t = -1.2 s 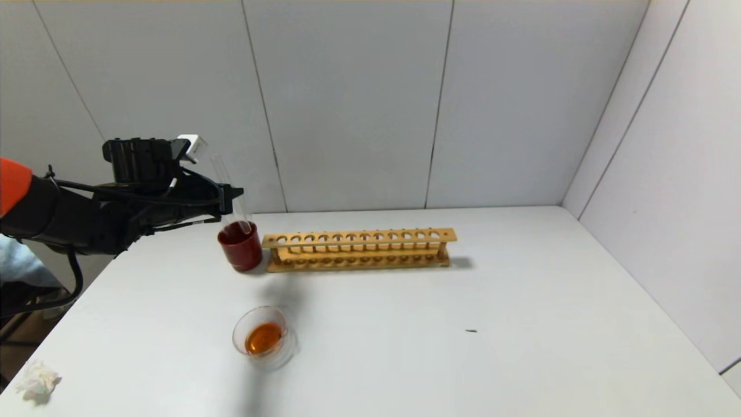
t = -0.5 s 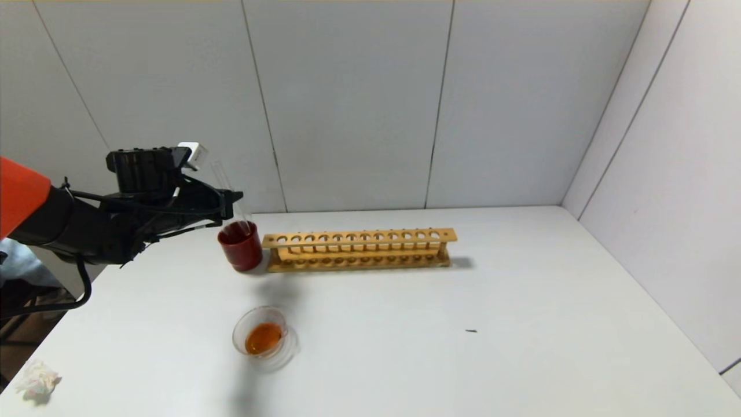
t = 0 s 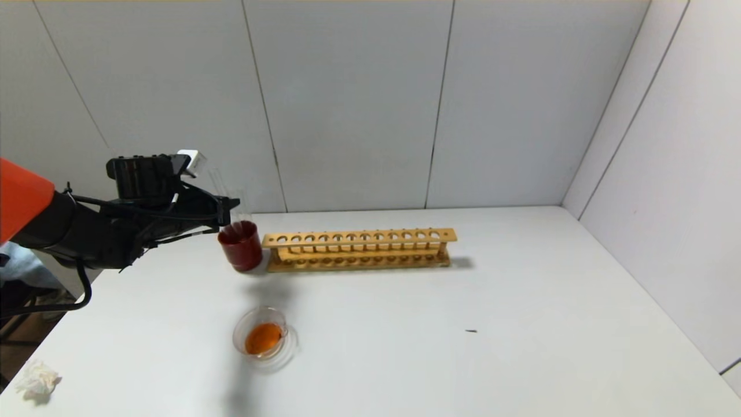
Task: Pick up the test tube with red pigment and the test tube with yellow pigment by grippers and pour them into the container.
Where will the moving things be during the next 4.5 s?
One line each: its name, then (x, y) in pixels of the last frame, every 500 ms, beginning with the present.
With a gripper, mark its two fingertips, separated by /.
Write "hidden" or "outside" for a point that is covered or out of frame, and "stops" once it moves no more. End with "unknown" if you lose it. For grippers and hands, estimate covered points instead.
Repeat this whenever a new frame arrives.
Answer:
clear glass test tube: (229, 207) (229, 213) (229, 218) (229, 223) stops
robot's left gripper: (229, 196)/(235, 196) (233, 201)/(239, 201) (235, 207)/(241, 208) (235, 208)/(242, 209) (228, 204)/(256, 208) (218, 178)/(258, 184) (139, 129)/(198, 134) outside/(69, 181) outside outside

